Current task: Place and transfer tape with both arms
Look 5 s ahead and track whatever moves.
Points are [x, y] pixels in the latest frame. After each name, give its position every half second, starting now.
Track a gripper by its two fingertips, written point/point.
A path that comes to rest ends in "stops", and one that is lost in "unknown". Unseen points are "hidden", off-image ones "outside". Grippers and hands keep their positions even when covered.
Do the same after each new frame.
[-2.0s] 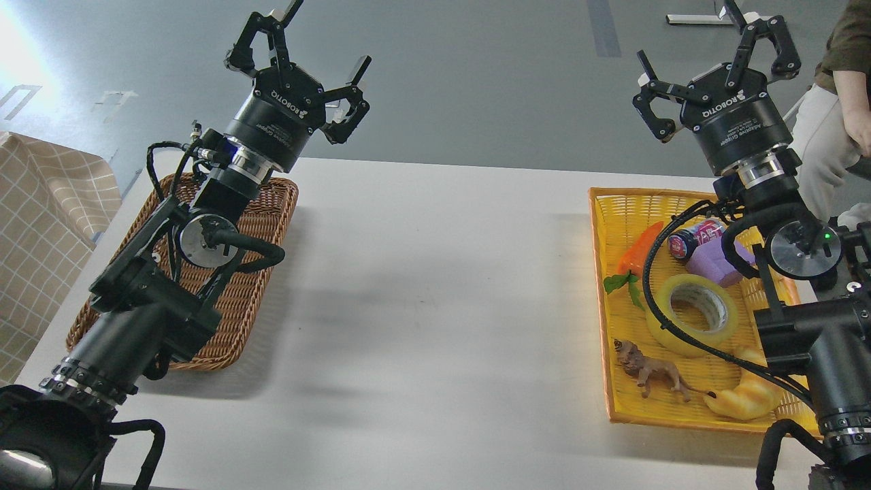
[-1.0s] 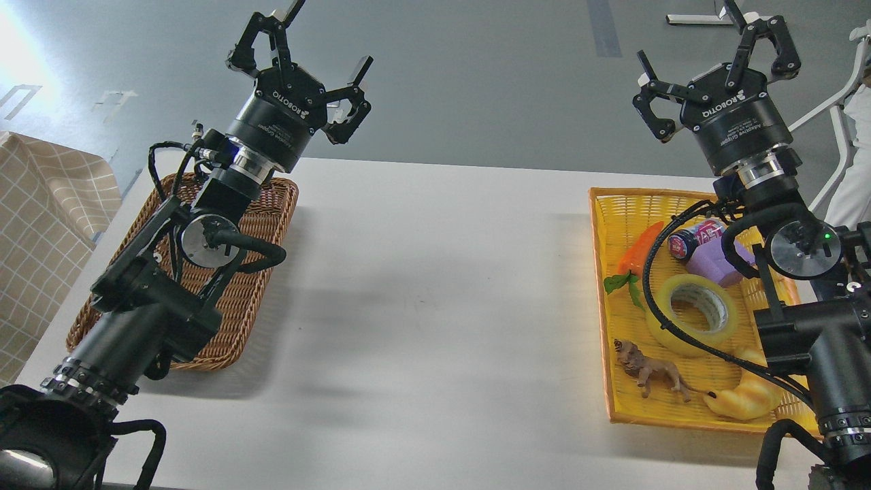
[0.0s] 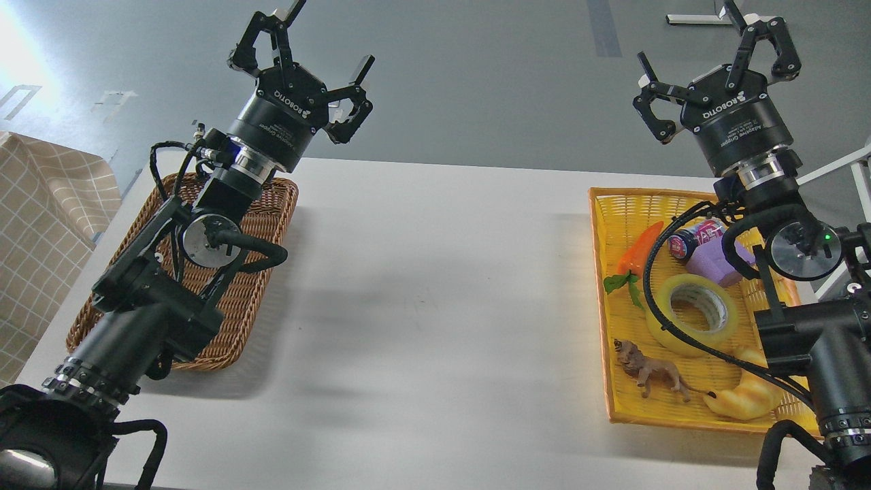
robot's right gripper: [730, 1]/[648, 49] [730, 2]/[648, 50] [730, 2]/[648, 50] [730, 3]/[648, 51] outside/[649, 48] outside/[662, 42] outside/[658, 54] [682, 25]/[652, 94] [683, 88]/[702, 134] [739, 131]/[773, 168] [727, 234]/[776, 252]

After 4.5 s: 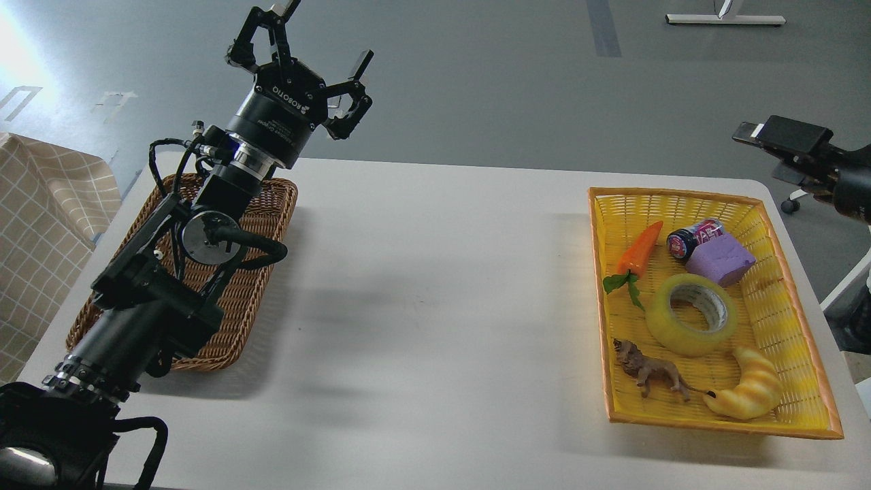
yellow tape roll: [693, 314] [693, 314] [693, 314] [693, 314] [693, 314] [693, 314] [693, 314] [686, 292] [689, 197] [568, 195] [490, 231]
robot's right gripper: [739, 133]/[774, 169] [726, 236]/[776, 253] [710, 262]/[765, 265] [705, 280]/[757, 282] [715, 294]/[761, 298] [707, 315]/[737, 317] [717, 319]/[717, 319] [718, 285]/[718, 285] [706, 181]/[706, 181] [592, 178]/[592, 178] [509, 222]/[509, 222]

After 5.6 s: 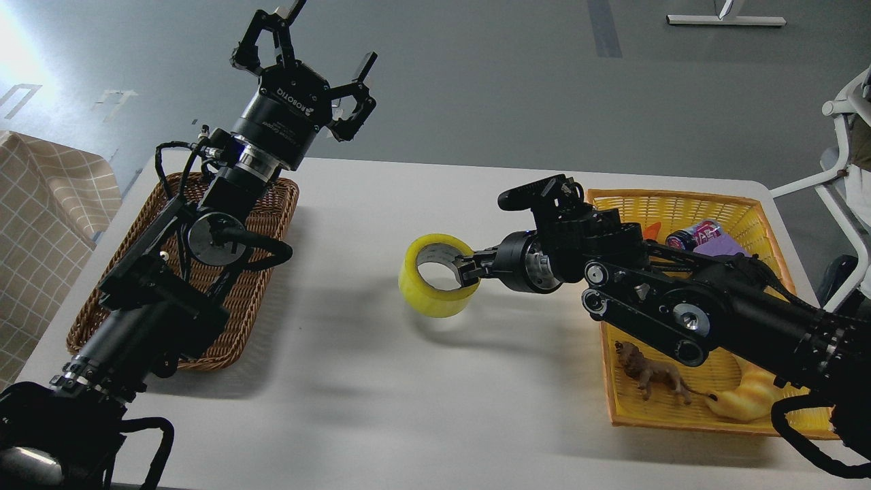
yellow tape roll: [440, 275] [432, 289] [431, 293] [435, 297] stops
robot's left gripper: outside/[368, 51] outside/[370, 50] outside/[370, 51] outside/[369, 50] outside/[368, 51] [305, 5]/[368, 57] [307, 5]/[369, 59] [313, 5]/[373, 59] [313, 5]/[373, 60] [321, 10]/[377, 67] [382, 25]/[399, 84]
robot's right gripper: [461, 270]/[461, 270] [450, 279]/[450, 279] [452, 279]/[454, 278] [450, 289]/[463, 282] [431, 287]/[465, 270] [475, 217]/[524, 200] [553, 92]/[584, 124] outside/[641, 33] outside/[659, 7] [732, 41]/[647, 84] [729, 86]/[649, 123]

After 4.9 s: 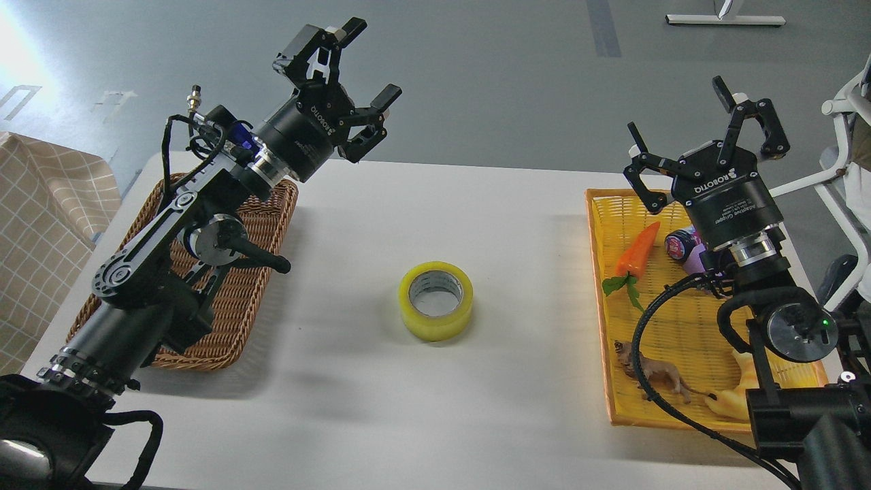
yellow tape roll: [437, 301] [437, 301] [437, 301] [437, 301] [437, 301] [437, 301] [437, 301] [423, 299] [430, 245] [360, 219] [279, 227]
robot's left gripper: [368, 21]/[395, 83] [439, 64]/[416, 94] [454, 210]/[412, 180] [427, 249]/[385, 219] [435, 279]/[396, 249] [424, 285]/[388, 259] [426, 286]/[403, 270] [407, 277]/[407, 277] [409, 220]/[409, 220] [312, 150]/[312, 150] [209, 173]/[209, 173]
robot's right gripper: [721, 83]/[641, 122] [749, 111]/[669, 143] [755, 131]/[676, 161] [753, 139]/[675, 168] [753, 139]/[675, 168] [752, 140]/[674, 170] [751, 140]/[674, 170] [751, 142]/[674, 171] [751, 141]/[674, 170] [748, 140]/[671, 170] [742, 139]/[665, 169]

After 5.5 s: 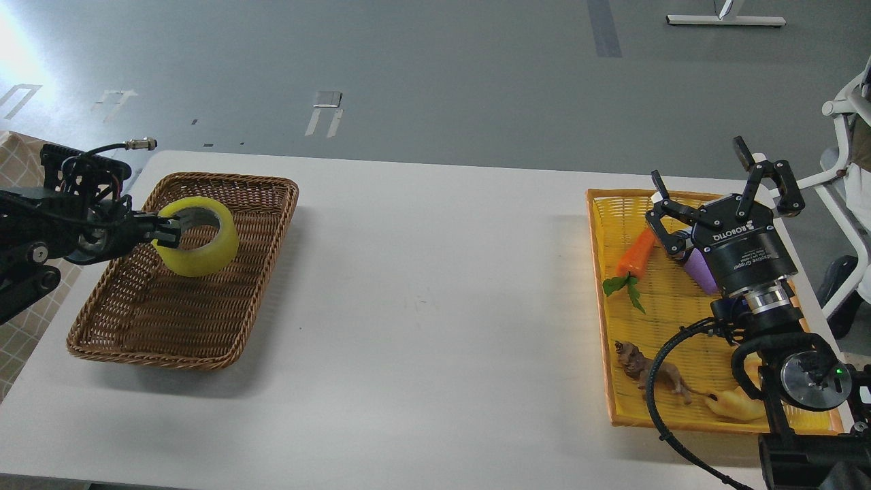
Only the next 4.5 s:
yellow tape roll: [196, 235] [191, 250] [192, 265] stops
robot's left gripper: [167, 222]/[167, 222] [159, 250]/[159, 250] [179, 257]/[148, 254] [187, 248]/[139, 246] [234, 130]/[193, 151] [309, 17]/[322, 84] outside/[361, 34] outside/[349, 57] [293, 12]/[354, 67] [293, 22]/[352, 75]
robot's right gripper: [738, 140]/[662, 169] [739, 141]/[663, 170] [738, 141]/[662, 171] [739, 142]/[663, 171] [739, 139]/[662, 169] [749, 100]/[669, 134] [770, 52]/[684, 93] [741, 49]/[662, 93] [722, 37]/[648, 85] [711, 35]/[637, 82]

